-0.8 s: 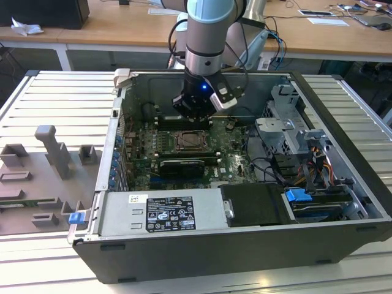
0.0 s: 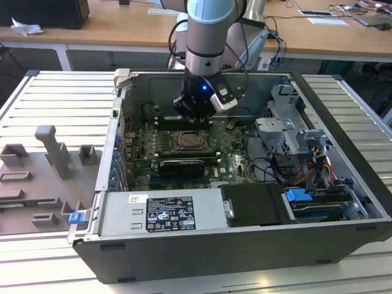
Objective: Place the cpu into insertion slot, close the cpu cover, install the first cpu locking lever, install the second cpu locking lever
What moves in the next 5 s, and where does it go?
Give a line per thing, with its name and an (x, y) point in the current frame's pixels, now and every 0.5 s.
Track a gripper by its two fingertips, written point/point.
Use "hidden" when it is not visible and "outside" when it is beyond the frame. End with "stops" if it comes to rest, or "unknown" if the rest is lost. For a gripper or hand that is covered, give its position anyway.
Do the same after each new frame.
gripper: (196, 129)/(196, 129) (196, 130)/(196, 130) (196, 131)/(196, 131) (197, 128)/(196, 128) (197, 121)/(197, 121) (198, 123)/(197, 123) (198, 127)/(198, 127) (200, 135)/(199, 135) (200, 139)/(199, 139) (198, 140)/(198, 141) (195, 141)/(194, 141)

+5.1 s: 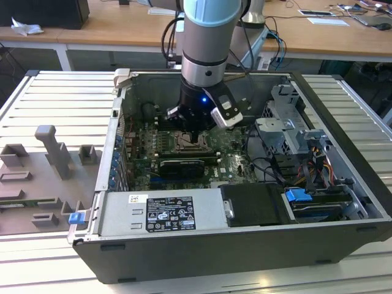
gripper: (194, 142)/(194, 142) (191, 143)/(190, 143) (185, 147)/(185, 147) (181, 148)/(180, 148) (179, 149)/(178, 149) (177, 151)/(177, 151) stops

